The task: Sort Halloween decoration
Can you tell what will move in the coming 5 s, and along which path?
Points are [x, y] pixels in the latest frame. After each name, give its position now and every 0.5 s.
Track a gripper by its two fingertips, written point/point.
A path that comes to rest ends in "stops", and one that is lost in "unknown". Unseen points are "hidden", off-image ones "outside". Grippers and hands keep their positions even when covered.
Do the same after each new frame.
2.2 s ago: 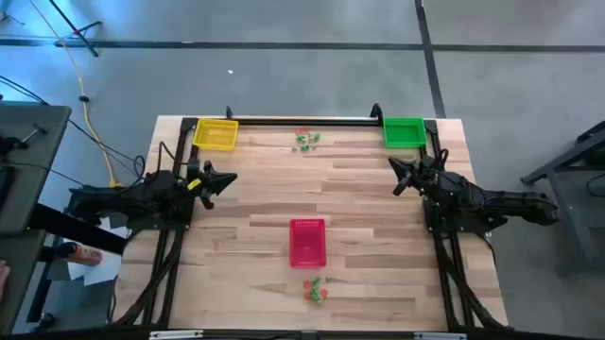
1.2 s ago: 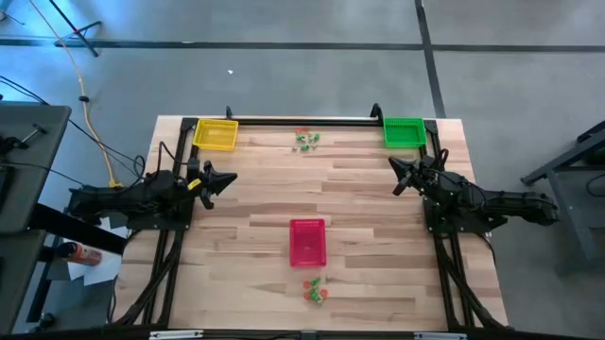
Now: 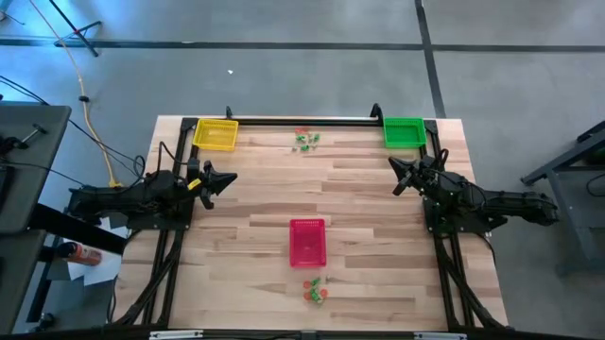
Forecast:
robot's left gripper: [238, 176]/[238, 177] [238, 176]/[238, 177] [238, 176]/[238, 177] [238, 176]/[238, 177] [238, 176]/[238, 177] [238, 176]/[238, 177] [238, 176]/[238, 177] [238, 176]/[238, 177] [234, 171]/[234, 172] [216, 159]/[216, 159] [240, 154]/[241, 155]
robot's right gripper: [389, 158]/[389, 158] [389, 158]/[389, 158] [389, 158]/[389, 158] [389, 158]/[389, 158] [389, 158]/[389, 158] [388, 158]/[388, 158] [389, 147]/[389, 146] [347, 150]/[351, 143] [329, 146]/[335, 141] [329, 145]/[334, 140] [340, 157]/[344, 150]

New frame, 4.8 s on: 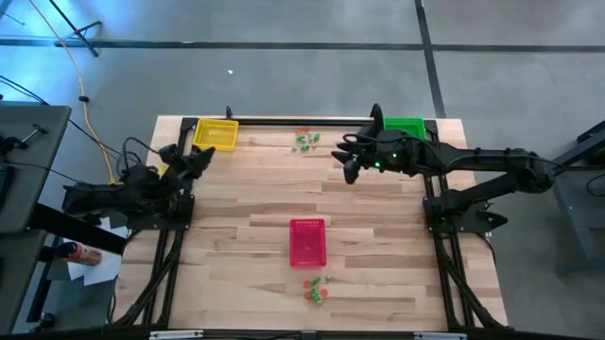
robot's left gripper: [218, 150]/[218, 150] [252, 152]/[254, 157] [254, 162]/[255, 166] [247, 177]/[249, 184] stops
robot's right gripper: [332, 153]/[337, 147] [350, 172]/[352, 165] [343, 245]/[341, 236] [332, 295]/[335, 285] [322, 305]/[324, 295] [326, 306]/[327, 292] [328, 306]/[331, 286] [327, 305]/[324, 284] [324, 301]/[322, 284] [326, 299]/[325, 288] [326, 297]/[326, 290]

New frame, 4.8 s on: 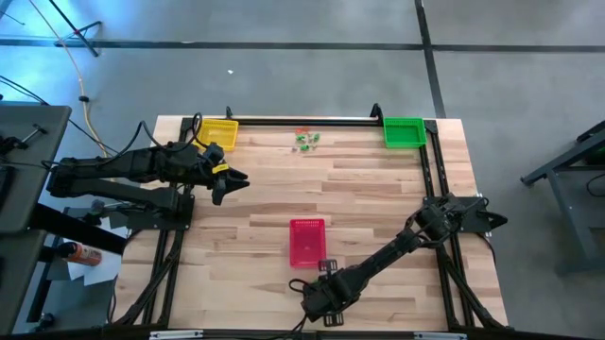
small orange pumpkin: hidden hidden hidden [323, 248] hidden hidden hidden hidden hidden hidden [311, 242]
robot's right gripper: [326, 298]/[326, 290] [327, 293]/[326, 286] [336, 283]/[335, 276] [339, 260]/[340, 252] [309, 234]/[309, 227] [309, 240]/[308, 234] [315, 236]/[314, 230] [315, 237]/[314, 231] [317, 239]/[315, 228] [315, 233]/[314, 219] [318, 180]/[327, 166]

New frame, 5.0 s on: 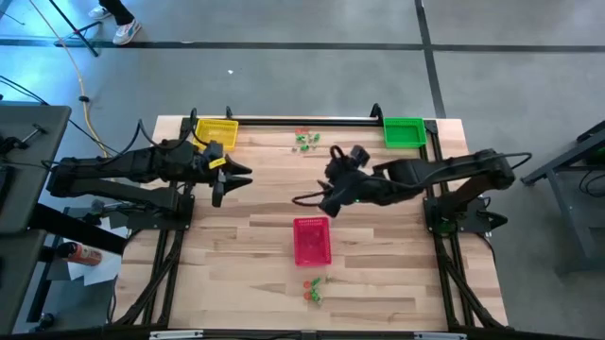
robot's left gripper: [252, 172]/[253, 180] [265, 161]/[268, 169] [265, 125]/[271, 130] [258, 115]/[263, 118] stops
robot's right gripper: [318, 180]/[327, 166] [327, 154]/[335, 140] [317, 109]/[328, 105] [304, 121]/[315, 120] [303, 130]/[314, 129] [302, 129]/[312, 128] [307, 128]/[314, 127] [313, 129]/[317, 128] [326, 131]/[330, 129] [333, 133]/[337, 131] [347, 141]/[351, 138]

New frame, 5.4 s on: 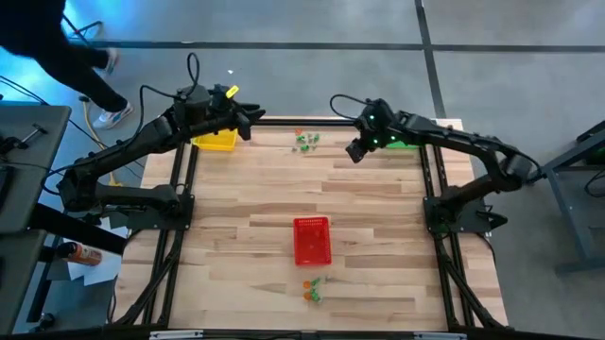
small orange pumpkin: hidden hidden hidden [310, 228] hidden hidden hidden hidden [320, 242] stops
robot's left gripper: [260, 107]/[264, 110] [272, 125]/[274, 129] [278, 155]/[278, 160] [278, 151]/[279, 156] [278, 148]/[279, 153] [278, 148]/[279, 153] [278, 148]/[279, 153] [278, 148]/[279, 153] [278, 148]/[279, 154] [273, 159]/[275, 165] [279, 178]/[280, 187]
robot's right gripper: [345, 148]/[347, 146] [315, 155]/[315, 151] [313, 205]/[314, 200] [311, 234]/[310, 228] [319, 245]/[318, 240] [317, 244]/[316, 239] [319, 245]/[319, 239] [319, 249]/[316, 238] [331, 221]/[329, 208] [331, 186]/[335, 175] [326, 181]/[328, 167]

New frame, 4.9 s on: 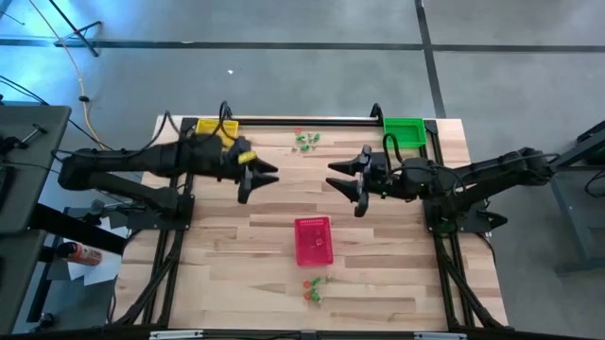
robot's left gripper: [278, 172]/[279, 180] [280, 186]/[280, 196] [288, 229]/[283, 240] [307, 274]/[300, 283] [308, 284]/[302, 292] [312, 281]/[305, 288] stops
robot's right gripper: [326, 180]/[328, 167] [326, 180]/[328, 167] [338, 174]/[340, 161] [360, 173]/[362, 160] stops

